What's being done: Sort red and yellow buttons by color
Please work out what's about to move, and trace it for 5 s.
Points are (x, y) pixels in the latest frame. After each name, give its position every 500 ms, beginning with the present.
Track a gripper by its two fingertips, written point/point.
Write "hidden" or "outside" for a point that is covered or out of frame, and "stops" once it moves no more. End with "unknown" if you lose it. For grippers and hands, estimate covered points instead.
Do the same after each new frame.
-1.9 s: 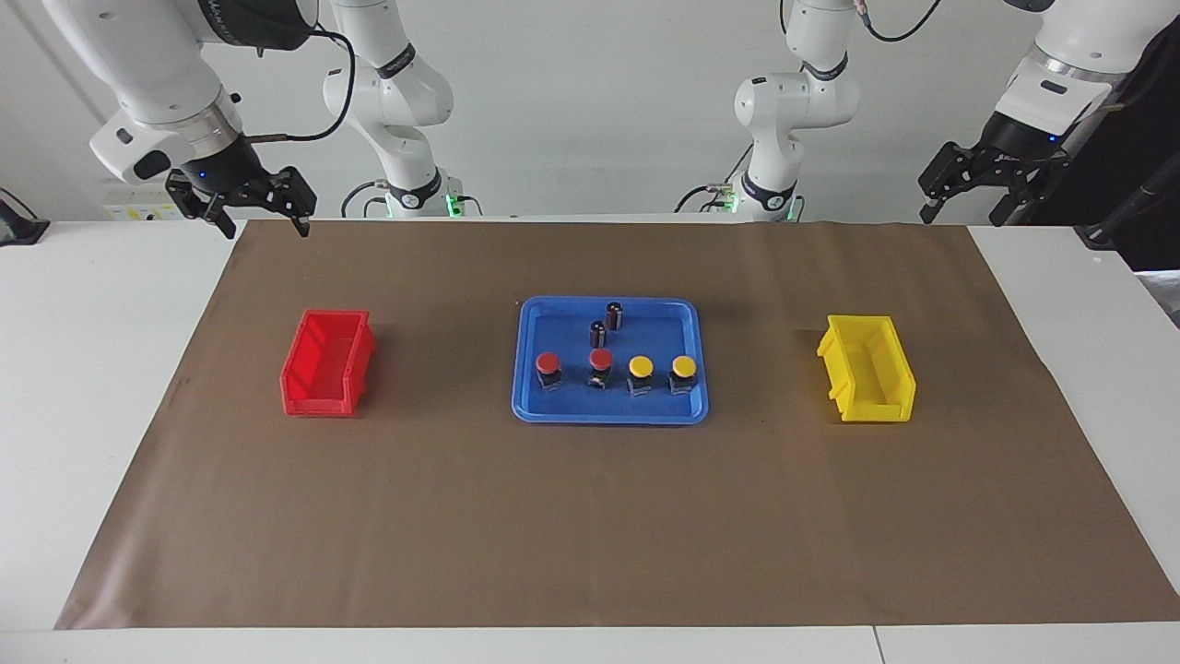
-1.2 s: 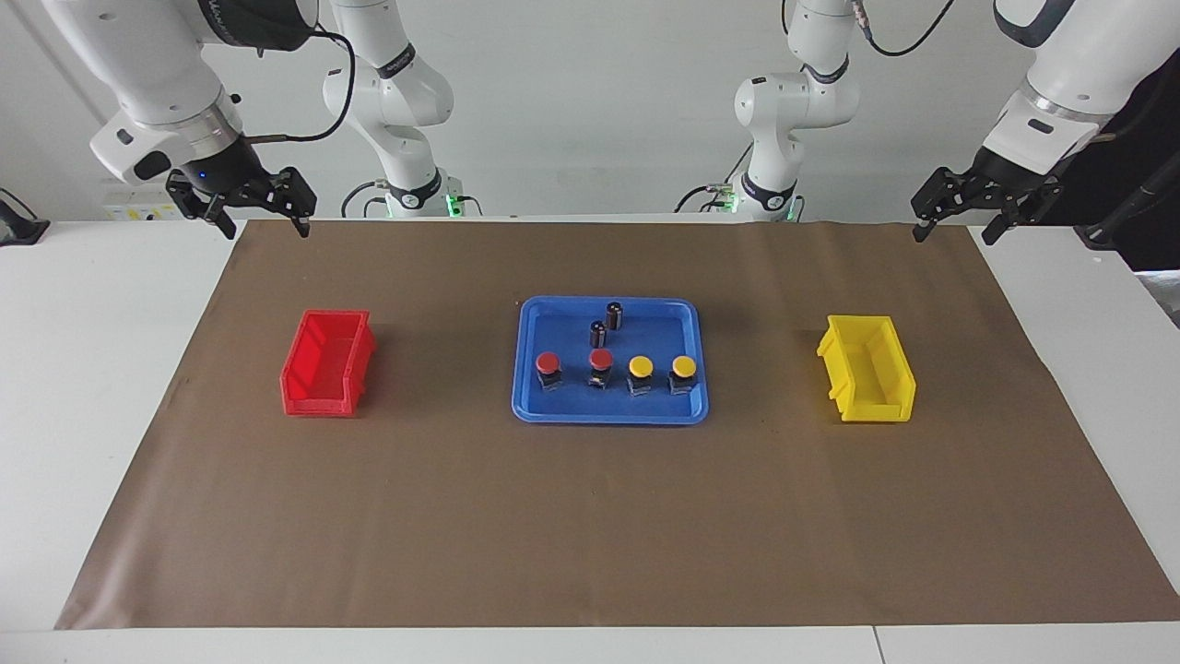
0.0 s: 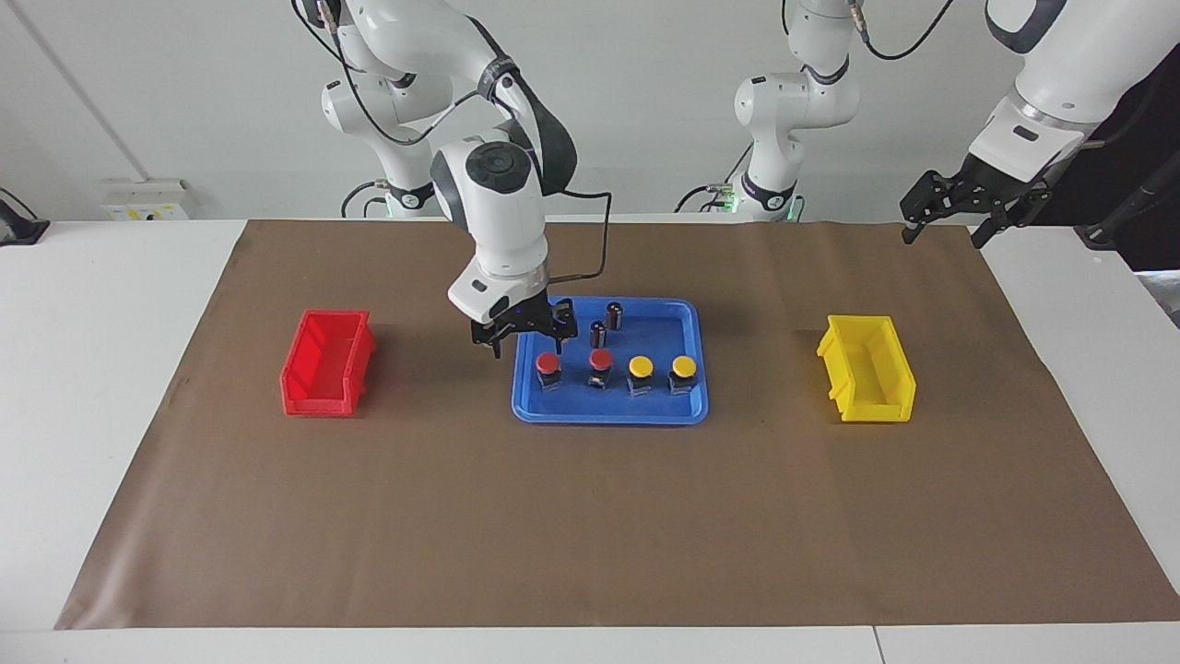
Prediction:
red push button: (548, 371) (548, 371) (548, 371) (548, 371) (522, 364) (380, 325) (326, 317) (327, 333) stops
yellow push button: (682, 374) (682, 374) (682, 374) (682, 374) (682, 374) (682, 374) (682, 374) (682, 374) (682, 374) (701, 367) (837, 337)
robot's left gripper: (911, 239)/(975, 243) (909, 239)/(973, 242) (908, 236)/(972, 239) (911, 232)/(975, 235) (902, 235)/(965, 238) (741, 300)/(798, 299) (683, 360)/(734, 358) (665, 364)/(714, 361) (669, 373)/(698, 369) (678, 367)/(697, 363) (823, 318)/(846, 317)
robot's right gripper: (500, 355)/(556, 352) (525, 358)/(573, 352) (527, 363)/(566, 359) (537, 365)/(559, 362) (508, 356)/(532, 354) (310, 290)/(336, 286) (312, 309)/(336, 304) (311, 324)/(334, 318) (321, 332)/(343, 327) (322, 334)/(344, 329) (298, 330)/(334, 322)

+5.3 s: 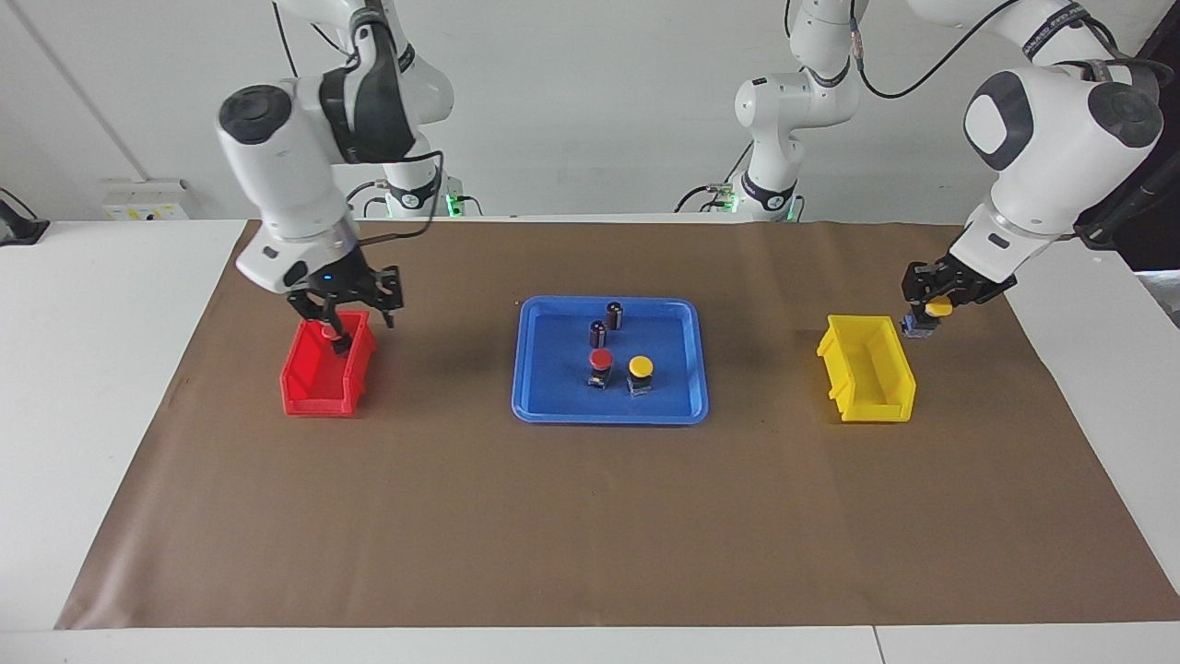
red push button: (599, 367) (599, 367) (599, 367) (599, 367) (599, 367) (570, 365) (503, 362) (424, 359) (346, 357) (323, 362) (329, 369)
yellow push button: (927, 317) (946, 328) (921, 344) (888, 347) (869, 348) stops
robot's left gripper: (917, 311)/(941, 312) (939, 321)/(963, 322) (911, 344)/(933, 345) (875, 341)/(896, 343) (858, 346)/(878, 347) (850, 344)/(883, 346) (858, 337)/(898, 339) (783, 311)/(840, 307) (642, 364)/(693, 360) (621, 373)/(670, 368) (627, 374)/(652, 371)
robot's right gripper: (347, 332)/(393, 325) (540, 339)/(586, 338) (584, 353)/(625, 352) (582, 362)/(622, 361) (584, 364)/(615, 363) (578, 365)/(601, 365) (386, 332)/(413, 330) (301, 342)/(326, 337) (299, 352)/(324, 347) (308, 361)/(332, 356) (315, 367)/(339, 361)

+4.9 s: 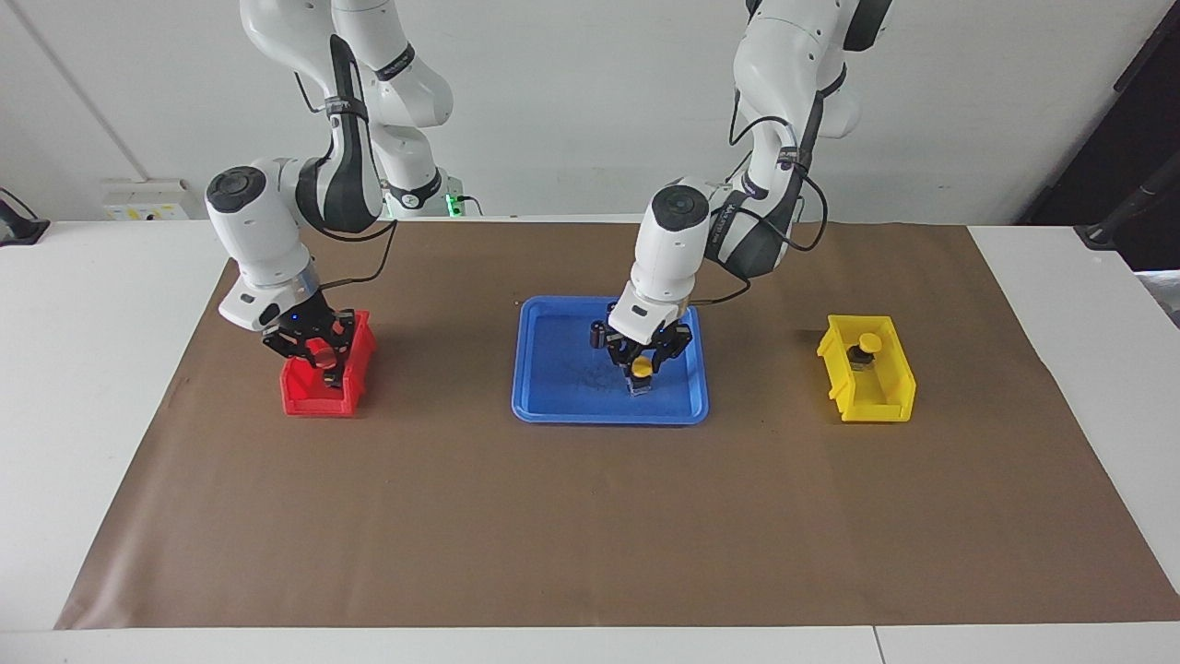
yellow push button: (640, 374) (663, 370) (760, 364) (890, 378) (893, 378) (884, 379) (877, 386) stops
robot's left gripper: (626, 374)/(653, 370) (631, 371)/(653, 368) (763, 362)/(787, 357) (900, 371)/(925, 369) (890, 370)/(914, 371) (879, 375)/(903, 375) (868, 384)/(891, 385) (867, 384)/(892, 385) (872, 384)/(908, 385) (898, 355)/(957, 359) (929, 270)/(996, 276)
robot's right gripper: (315, 366)/(339, 361) (309, 367)/(341, 360) (268, 336)/(326, 324) (216, 232)/(286, 227) stops

